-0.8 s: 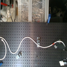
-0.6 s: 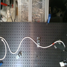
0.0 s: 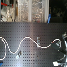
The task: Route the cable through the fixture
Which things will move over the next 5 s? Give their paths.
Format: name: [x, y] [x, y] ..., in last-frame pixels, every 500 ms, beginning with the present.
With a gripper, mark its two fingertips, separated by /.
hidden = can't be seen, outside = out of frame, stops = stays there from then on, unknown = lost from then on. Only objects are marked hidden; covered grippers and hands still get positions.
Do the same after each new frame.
robot's right gripper: [63, 31]/[63, 31] [55, 34]/[55, 33] [49, 36]/[50, 35] [54, 34]/[54, 34] [58, 32]/[58, 32] [58, 36]/[58, 36] [57, 43]/[58, 42] [61, 40]/[61, 39] [65, 36]/[65, 35] [64, 34]/[64, 33] [64, 29]/[64, 28]

